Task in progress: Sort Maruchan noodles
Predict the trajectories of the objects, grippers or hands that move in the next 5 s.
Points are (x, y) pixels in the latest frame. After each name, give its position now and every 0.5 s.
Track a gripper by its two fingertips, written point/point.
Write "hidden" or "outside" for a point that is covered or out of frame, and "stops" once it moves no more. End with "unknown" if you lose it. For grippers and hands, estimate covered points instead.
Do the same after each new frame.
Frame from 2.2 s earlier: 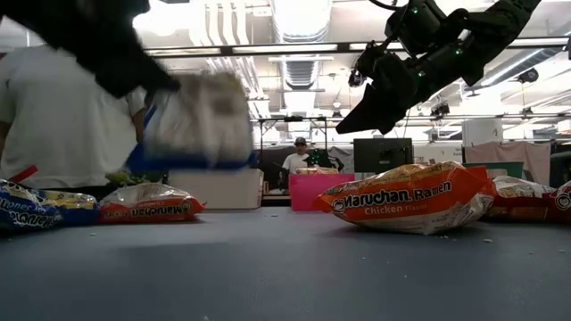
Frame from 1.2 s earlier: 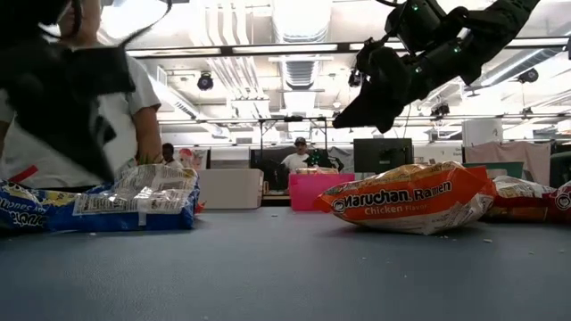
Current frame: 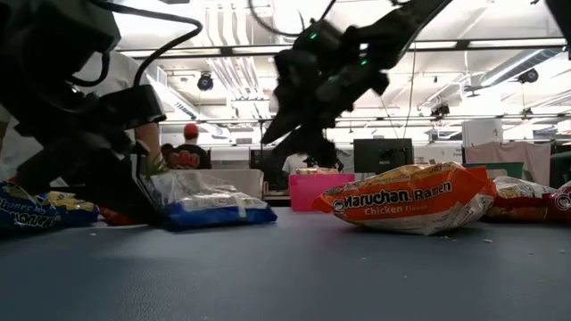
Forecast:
blue ramen packet: (209, 202) (213, 202) (216, 203) (218, 202) (216, 199) (229, 191) (304, 164) (378, 137) (427, 128) (437, 146) (443, 164)
robot's left gripper: (158, 228)/(158, 228) (141, 204)/(141, 204) (164, 218)/(164, 218) (171, 223)/(171, 223) (171, 223)/(171, 223) (170, 220)/(170, 220) (157, 148)/(157, 148) (187, 64)/(187, 64) (195, 60)/(195, 60) (198, 70)/(198, 70) (197, 72)/(197, 72)
robot's right gripper: (263, 145)/(268, 157) (238, 164)/(253, 194) (232, 176)/(246, 204) (219, 186)/(231, 214) (208, 181)/(213, 205) (209, 181)/(211, 189) (243, 122)/(243, 129) (363, 78)/(365, 76) (431, 129)/(435, 128) (438, 145)/(442, 144) (432, 160)/(439, 158)

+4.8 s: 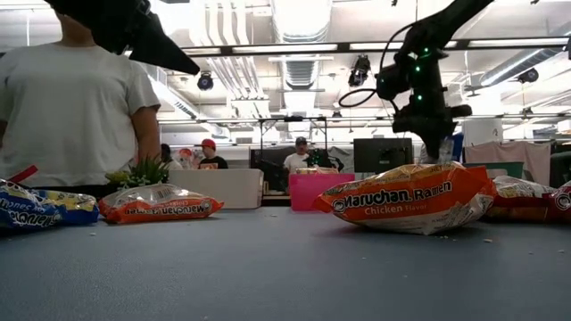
blue ramen packet: (443, 157) (441, 171) (426, 172) hidden hidden hidden hidden hidden hidden hidden hidden
orange ramen packet: (159, 204) (159, 204) (159, 204) (159, 204) (159, 204) (159, 204) (159, 204) (161, 204) (180, 196) (204, 202) (206, 203)
robot's left gripper: (198, 71)/(198, 71) (197, 73)/(197, 73) (198, 73)/(198, 73) (199, 71)/(199, 71) (193, 96)/(193, 96) (159, 153)/(159, 153) (158, 182)/(157, 190) (160, 193)/(160, 196) (184, 180)/(184, 180) (200, 126)/(200, 126) (160, 200)/(160, 200)
robot's right gripper: (436, 157)/(441, 155) (430, 160)/(436, 158) (408, 159)/(414, 159) (407, 154)/(413, 154) (388, 126)/(393, 128) (362, 112)/(365, 117) (355, 121)/(357, 126) (355, 125)/(357, 130) (355, 125)/(357, 130) (355, 127)/(358, 133) (304, 146)/(309, 153)

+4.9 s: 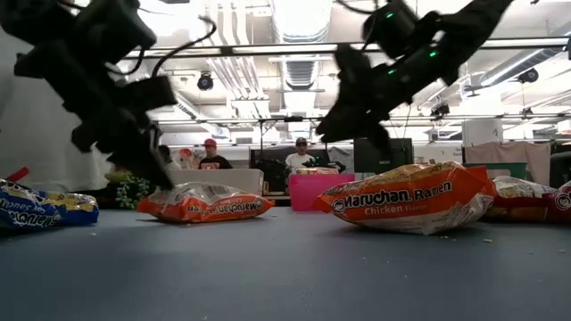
orange ramen packet: (204, 202) (211, 204) (214, 204) (224, 201) (234, 194) (240, 166) (267, 133) (316, 115) (317, 142) (319, 169) (319, 178)
robot's left gripper: (169, 189)/(169, 189) (160, 222)/(160, 222) (179, 193)/(179, 193) (189, 228)/(189, 228) (193, 226)/(193, 226) (181, 210)/(181, 210) (199, 100)/(199, 100) (198, 74)/(198, 74) (199, 82)/(199, 82) (200, 82)/(200, 82) (195, 95)/(195, 95)
robot's right gripper: (315, 136)/(319, 142) (261, 157)/(272, 173) (251, 173)/(271, 197) (229, 178)/(249, 210) (223, 176)/(235, 201) (229, 167)/(236, 181) (277, 105)/(281, 114) (321, 113)/(319, 114) (324, 157)/(322, 158) (324, 168)/(322, 167) (329, 132)/(330, 130)

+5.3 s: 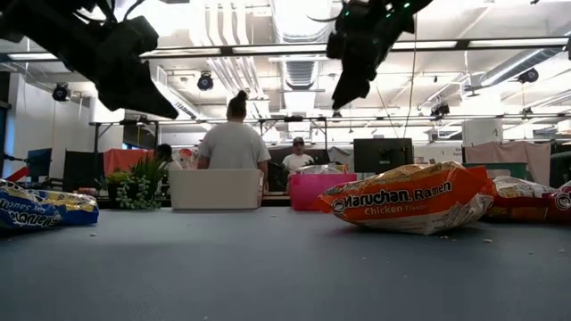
blue and yellow ramen packet: (52, 208) (52, 208) (123, 203) (248, 205) (273, 206) (273, 206) (269, 205) (269, 206) (270, 206) (278, 198) (278, 193)
robot's left gripper: (176, 116)/(176, 116) (55, 178)/(55, 178) (168, 175)/(168, 175) (209, 175)/(209, 175) (241, 172)/(241, 172) (247, 198)/(247, 198) (243, 201)/(243, 201) (235, 190)/(235, 190) (228, 202)/(228, 202) (233, 221)/(233, 221) (233, 221)/(233, 221)
robot's right gripper: (334, 99)/(334, 107) (339, 89)/(335, 101) (331, 82)/(331, 97) (326, 161)/(336, 174) (306, 174)/(317, 186) (300, 166)/(312, 180) (295, 163)/(314, 186) (280, 193)/(302, 216) (276, 187)/(296, 213) (267, 175)/(285, 207) (264, 175)/(278, 200)

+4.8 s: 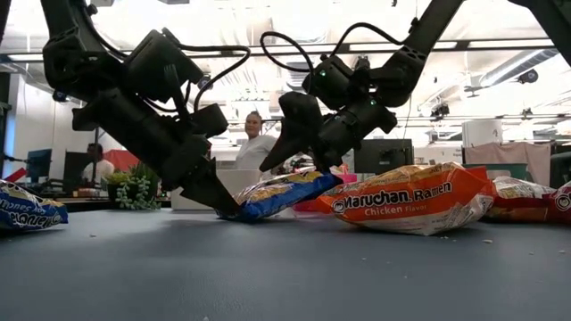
blue and yellow ramen packet: (279, 195) (276, 191) (271, 175) (296, 124) (354, 109) (413, 106) (444, 129) (451, 154) hidden hidden hidden
robot's left gripper: (232, 222)/(232, 222) (236, 216)/(236, 216) (233, 186)/(233, 186) (234, 80)/(234, 80) (211, 27)/(211, 27) (217, 9)/(217, 9) (244, 17)/(244, 17) (247, 38)/(247, 38) (251, 50)/(251, 50) (262, 91)/(262, 91) (266, 98)/(266, 98)
robot's right gripper: (263, 170)/(280, 203) (267, 181)/(275, 194) (267, 162)/(271, 171) (286, 116)/(288, 124) (350, 99)/(353, 104) (403, 100)/(407, 103) (446, 132)/(452, 132) (437, 153)/(444, 153) (443, 151)/(455, 149) (424, 115)/(436, 117) (424, 127)/(427, 133)

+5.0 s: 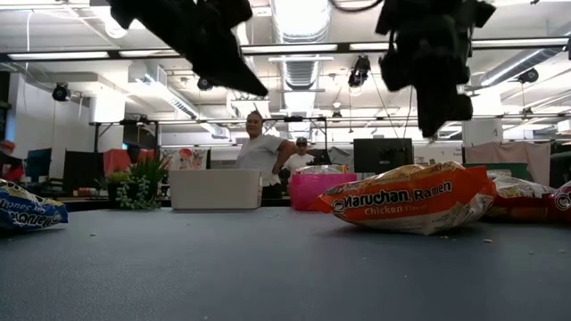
orange chicken ramen packet: (408, 198) (422, 199) (416, 200) stops
dark red ramen packet: hidden (355, 198) (311, 199) (305, 199) (305, 199) (305, 199) (305, 199) (305, 199) (306, 199) (307, 200) (310, 200)
robot's left gripper: (265, 93)/(265, 93) (250, 60)/(250, 60) (236, 100)/(236, 100) (252, 149)/(252, 148) (258, 172)/(259, 170) (252, 180)/(253, 176) (254, 177)/(254, 173) (254, 177)/(254, 173) (265, 192)/(266, 188) (245, 210)/(247, 209) (250, 203)/(252, 204)
robot's right gripper: (425, 132)/(428, 137) (385, 191)/(385, 191) (353, 131)/(353, 131) (371, 178)/(371, 178) (355, 168)/(356, 171) (353, 169)/(355, 173) (350, 167)/(352, 171) (349, 166)/(351, 170) (347, 165)/(350, 169) (345, 163)/(347, 168) (343, 163)/(346, 167)

